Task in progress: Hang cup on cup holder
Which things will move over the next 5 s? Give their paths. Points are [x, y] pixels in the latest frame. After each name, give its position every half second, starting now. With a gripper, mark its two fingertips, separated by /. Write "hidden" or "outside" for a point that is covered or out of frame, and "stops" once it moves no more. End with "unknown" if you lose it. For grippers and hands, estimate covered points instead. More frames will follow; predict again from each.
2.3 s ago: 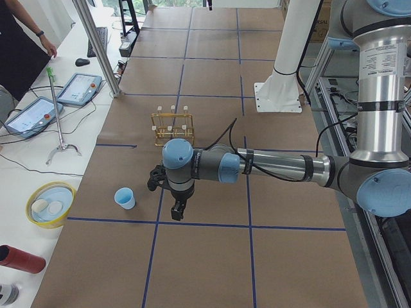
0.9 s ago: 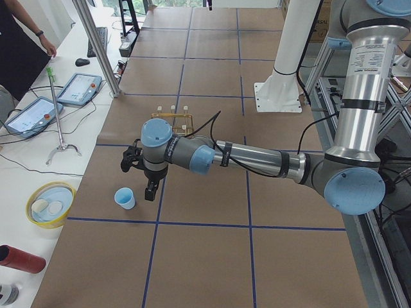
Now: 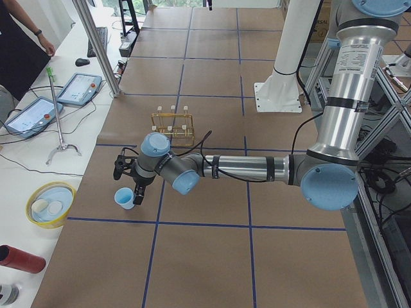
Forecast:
light blue cup: [125, 198] [125, 198] [125, 198] [125, 198] [125, 198] [125, 198] [125, 198] [125, 199] [125, 200] [120, 197] [108, 186]
robot's left gripper: [136, 201]/[139, 182] [134, 201]/[135, 182] [137, 198]/[137, 180] [137, 200]/[137, 182] [137, 205]/[136, 188] [138, 212]/[137, 195] [134, 210]/[133, 194] [129, 211]/[128, 194] [127, 213]/[126, 196] [125, 213]/[124, 198] [116, 210]/[116, 197]

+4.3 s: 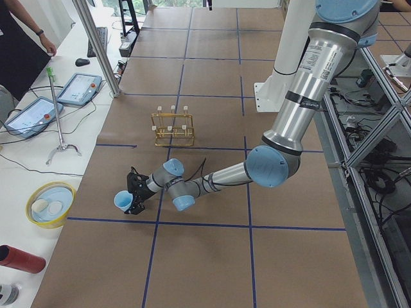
light blue cup: [124, 201] [112, 190] [100, 179] [89, 166] [91, 145] [98, 122] [106, 107] [114, 94] [121, 84] [125, 84] [128, 90]
robot's left gripper: [126, 213]/[125, 197] [120, 211]/[120, 198] [104, 201]/[105, 188] [89, 179]/[92, 166] [95, 155]/[97, 141] [105, 129]/[103, 114] [111, 112]/[106, 97] [120, 95]/[113, 81] [128, 86]/[119, 75] [130, 83]/[118, 76] [133, 86]/[121, 83]

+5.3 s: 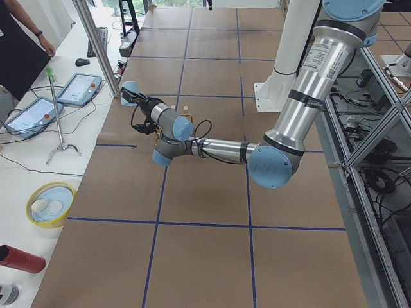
light blue cup: [130, 94] [135, 101] [140, 108] [142, 112] [144, 115] [145, 117] [146, 116] [146, 116] [147, 118] stops
robot's left gripper: [135, 92]/[123, 89] [140, 104]/[128, 103] [143, 107]/[131, 108] [147, 111]/[136, 115] [147, 114]/[137, 119] [147, 113]/[137, 117] [147, 112]/[137, 117] [149, 112]/[139, 117] [150, 114]/[140, 119] stops

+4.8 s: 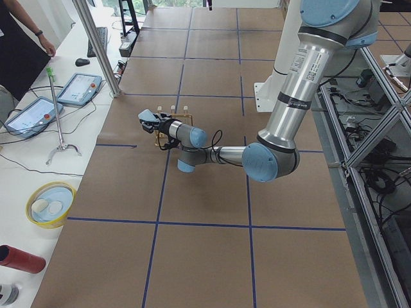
light blue cup: [148, 119] [148, 120] [149, 122] [149, 123] [153, 129] hidden hidden hidden hidden hidden hidden
robot's left gripper: [150, 115]/[141, 121] [151, 116]/[141, 121] [151, 118]/[142, 124] [152, 118]/[142, 124] [154, 118]/[141, 125] [154, 115]/[141, 123] [150, 111]/[136, 119] [138, 111]/[122, 116] [130, 114]/[113, 112] [125, 119]/[112, 108] [114, 136]/[109, 116]

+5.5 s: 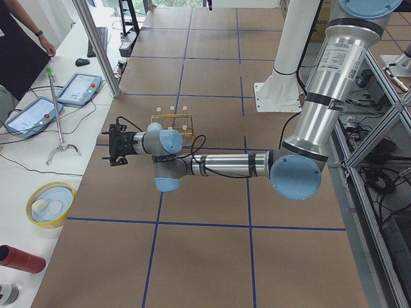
robot's left gripper: [103, 157]/[103, 135] [101, 175]/[103, 154] [114, 195]/[118, 176] [133, 213]/[140, 194] [160, 218]/[166, 197] [174, 222]/[181, 200] [172, 227]/[180, 205] [171, 230]/[178, 207] [171, 228]/[178, 205] [171, 224]/[178, 201] [169, 223]/[177, 200]

